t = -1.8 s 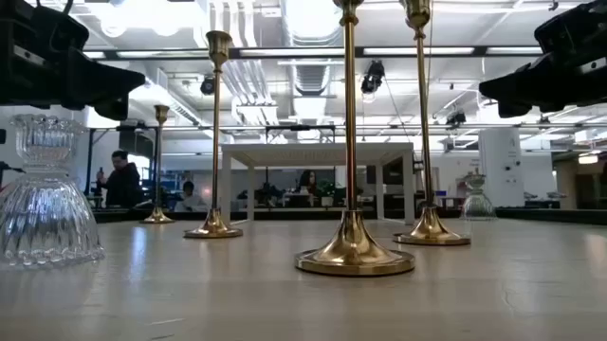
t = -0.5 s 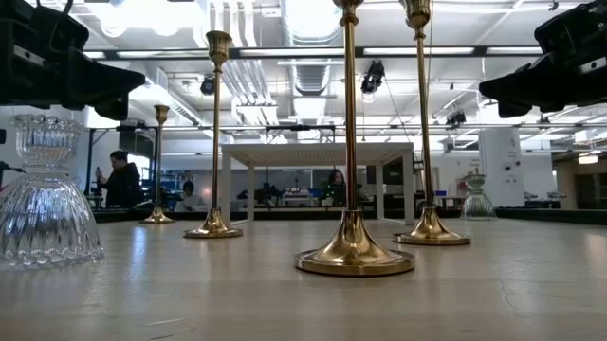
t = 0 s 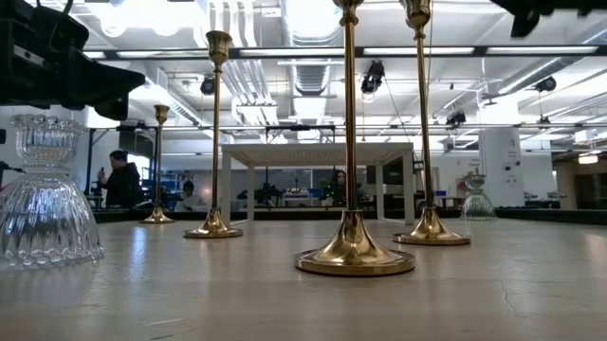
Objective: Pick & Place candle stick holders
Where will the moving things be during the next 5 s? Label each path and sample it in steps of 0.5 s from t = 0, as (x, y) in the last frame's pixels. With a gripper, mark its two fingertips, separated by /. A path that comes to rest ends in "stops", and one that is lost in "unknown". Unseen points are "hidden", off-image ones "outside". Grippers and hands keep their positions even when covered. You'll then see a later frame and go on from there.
robot's right gripper: outside outside outside outside outside outside outside outside (521, 45)/(521, 45) (489, 63)/(489, 63) (451, 99)/(451, 99)

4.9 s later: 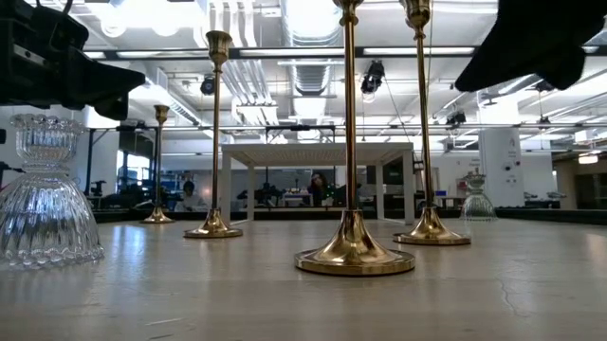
tall brass candlestick holder: (424, 121) (424, 121) (424, 121) (423, 120) (419, 107) (399, 40) (379, 33) (367, 50) (364, 68) (362, 85) (364, 96)
robot's right gripper: (458, 94)/(458, 94) (438, 96)/(443, 103) (423, 85)/(434, 101) (407, 90)/(415, 98) (400, 73)/(401, 73) (391, 15)/(391, 16) (371, 6)/(371, 6) (360, 38)/(360, 38) (358, 64)/(358, 64) (351, 86)/(352, 86) (354, 78)/(354, 78)

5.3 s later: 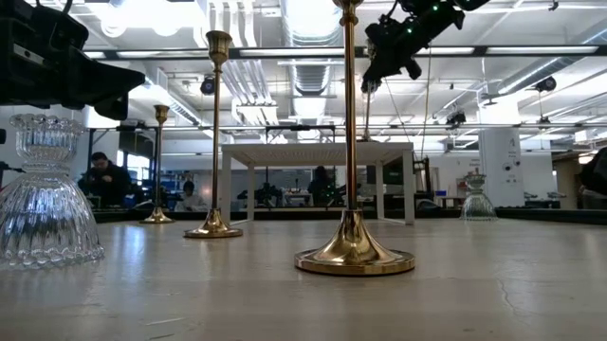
robot's right gripper: (364, 79)/(364, 79) (357, 90)/(357, 90) (357, 90)/(357, 90) (355, 89)/(355, 89) (354, 95)/(354, 95) (354, 95)/(354, 95) (355, 100)/(358, 102) (352, 97)/(360, 102) (371, 85)/(380, 90) (416, 43)/(424, 51) (486, 49)/(496, 59)

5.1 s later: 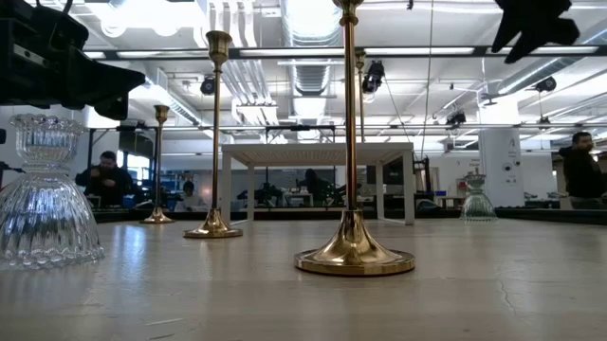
ribbed glass candle holder: (477, 198) (477, 198) (477, 198) (477, 198) (477, 198) (477, 198) (469, 199) (465, 199) (468, 199) stops
robot's right gripper: (491, 57)/(501, 68) (474, 117)/(489, 123) (473, 164)/(493, 166) (463, 181)/(492, 182) (468, 193)/(494, 193) (462, 186)/(489, 183) (451, 192)/(478, 189) (466, 195)/(473, 193) (469, 194)/(469, 194) (461, 190)/(478, 188) (456, 201)/(485, 195)

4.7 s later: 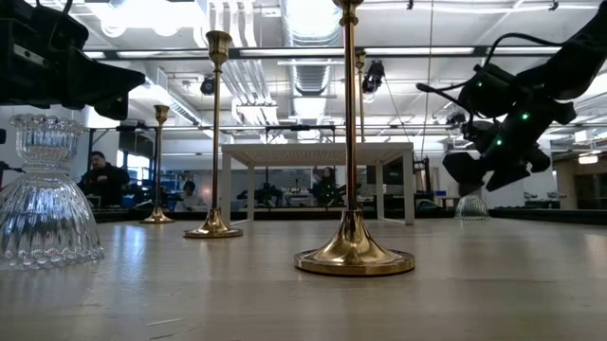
ribbed glass candle holder: (470, 199) (470, 199) (470, 199) (469, 199) (472, 198) (479, 177) (469, 139) (447, 98) (424, 63) (389, 63) (333, 80)
robot's right gripper: (459, 197)/(483, 192) (454, 202)/(482, 196) (449, 189)/(475, 186) (451, 195)/(474, 191) (460, 194)/(471, 192) (469, 181)/(480, 179) (454, 101)/(461, 106) (443, 57)/(447, 64) (407, 53)/(410, 60) (371, 55)/(376, 62) (316, 75)/(324, 77)

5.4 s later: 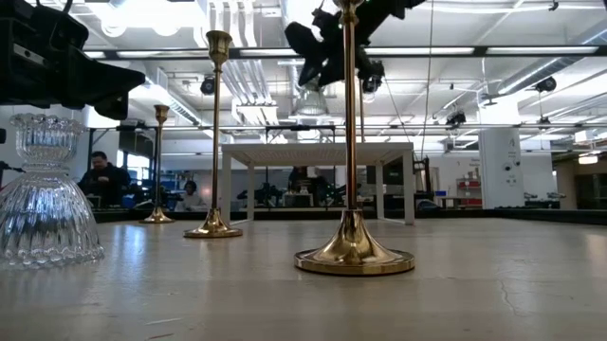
ribbed glass candle holder: (311, 94) (317, 98) (318, 97) (316, 93) (301, 104) (305, 117) (312, 126) (317, 129) (315, 131) (311, 136) (309, 138)
robot's right gripper: (302, 86)/(311, 88) (307, 93)/(317, 96) (312, 91)/(322, 92) (310, 87)/(321, 90) (297, 98)/(308, 99) (302, 112)/(312, 112) (309, 121)/(319, 121) (313, 124)/(324, 124) (311, 125)/(321, 125) (304, 132)/(314, 132) (304, 133)/(315, 132)

